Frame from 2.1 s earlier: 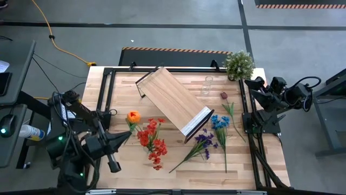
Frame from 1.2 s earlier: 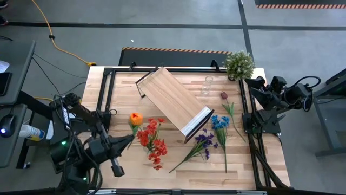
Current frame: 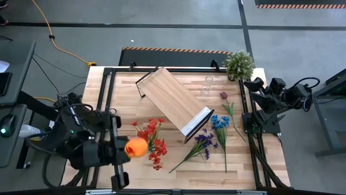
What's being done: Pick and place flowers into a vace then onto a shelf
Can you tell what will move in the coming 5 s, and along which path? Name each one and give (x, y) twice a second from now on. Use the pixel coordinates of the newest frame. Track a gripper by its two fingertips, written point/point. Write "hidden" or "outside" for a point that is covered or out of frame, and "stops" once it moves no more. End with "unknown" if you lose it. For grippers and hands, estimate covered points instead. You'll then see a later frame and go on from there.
orange tulip: (135, 147) (136, 182) (131, 188) (125, 184) (134, 182) (144, 181) (144, 173) (140, 166) (135, 159) (137, 152) (142, 145)
robot's left gripper: (145, 146)/(145, 146) (145, 173)/(145, 173) (138, 186)/(138, 186) (134, 174)/(134, 174) (143, 172)/(143, 172) (147, 173)/(147, 173) (146, 164)/(146, 164) (137, 155)/(137, 155) (139, 154)/(139, 154) (142, 152)/(142, 152) (145, 146)/(145, 146)
robot's right gripper: (249, 93)/(243, 83) (249, 93)/(243, 83) (250, 93)/(243, 82) (250, 93)/(243, 83) (250, 93)/(243, 83) (251, 94)/(243, 84) (251, 94)/(243, 84) (244, 97)/(237, 87) (240, 98)/(234, 87) stops

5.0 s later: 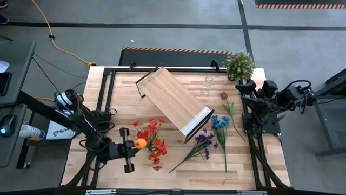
orange tulip: (142, 145) (146, 143) (145, 140) (143, 139) (143, 138) (143, 138) (142, 142) (133, 154) stops
robot's left gripper: (145, 146)/(145, 146) (147, 145)/(147, 145) (147, 141)/(147, 143) (147, 142)/(147, 143) (147, 141)/(147, 144) (147, 141)/(147, 144) (146, 140)/(148, 148) (139, 146)/(140, 158) (137, 145)/(139, 156) (134, 147)/(136, 157) (132, 152)/(133, 162)

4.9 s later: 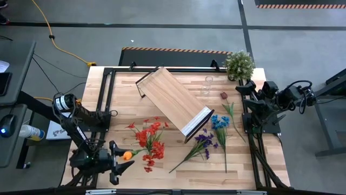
robot's left gripper: (132, 152)/(133, 162) (128, 156)/(128, 166) (121, 165)/(119, 177) (116, 163)/(114, 177) (114, 160)/(113, 174) (115, 152)/(114, 165) (108, 140)/(109, 156) (110, 118)/(112, 133) (113, 101)/(118, 113) (115, 89)/(121, 100) (115, 89)/(121, 100)
robot's right gripper: (242, 101)/(235, 88) (242, 101)/(235, 88) (241, 102)/(233, 91) (236, 109)/(228, 99) (236, 109)/(228, 99) (236, 108)/(228, 99) (235, 109)/(228, 99) (232, 111)/(226, 102) (232, 111)/(226, 102) (230, 122)/(225, 115) (234, 130)/(228, 124)

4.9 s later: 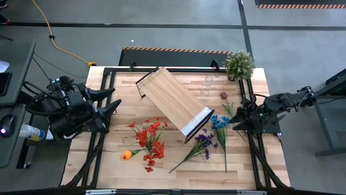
robot's right gripper: (233, 129)/(228, 123) (235, 122)/(235, 115) (243, 112)/(248, 105) (240, 111)/(249, 106) (237, 109)/(246, 105) (233, 105)/(244, 101) (227, 101)/(238, 95) (225, 101)/(235, 93) (224, 100)/(235, 93) (224, 102)/(234, 95) (228, 105)/(238, 98)

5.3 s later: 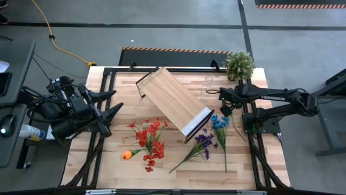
robot's right gripper: (228, 109)/(238, 102) (225, 110)/(235, 103) (223, 106)/(233, 101) (220, 107)/(231, 102) (218, 110)/(229, 105) (216, 110)/(226, 105) (218, 109)/(226, 105) (219, 109)/(227, 106) (221, 108)/(226, 106) (223, 107)/(225, 107) (224, 106)/(224, 106)

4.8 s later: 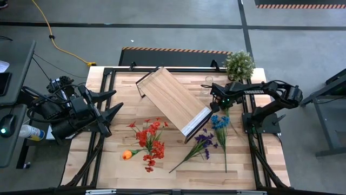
dark red tulip: (227, 110) (227, 103) (230, 91) (233, 73) (234, 52) (227, 45) (219, 44) (217, 49) (217, 55) (218, 58) (217, 58)
robot's right gripper: (224, 107)/(224, 107) (224, 101)/(224, 101) (226, 87)/(226, 87) (233, 67)/(233, 67) (233, 47)/(233, 47) (226, 40)/(226, 40) (215, 41)/(215, 41) (215, 49)/(215, 49) (216, 51)/(216, 51) stops

